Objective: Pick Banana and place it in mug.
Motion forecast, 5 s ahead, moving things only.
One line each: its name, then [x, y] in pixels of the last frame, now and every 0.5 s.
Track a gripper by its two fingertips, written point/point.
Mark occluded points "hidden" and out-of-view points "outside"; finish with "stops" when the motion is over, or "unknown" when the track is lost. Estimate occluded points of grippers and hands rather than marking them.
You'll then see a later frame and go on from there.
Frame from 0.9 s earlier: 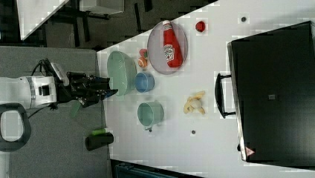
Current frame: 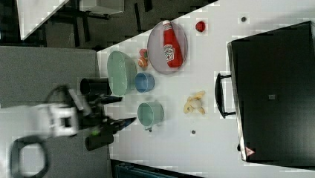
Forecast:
peeled toy banana: [195, 103] [195, 103] [196, 103] [189, 103] [173, 101] [157, 100] [122, 98] [131, 105] [140, 113] [149, 119] [148, 114]
black robot gripper: [123, 99]/[136, 118] [149, 101]/[161, 115] [175, 104]/[185, 112] [183, 105]/[191, 110] [167, 104]/[176, 109] [151, 103]/[159, 108] [116, 101]/[125, 107] [125, 107]/[133, 114] [134, 113]/[142, 120] [143, 119]/[149, 127] [133, 111]/[142, 123]

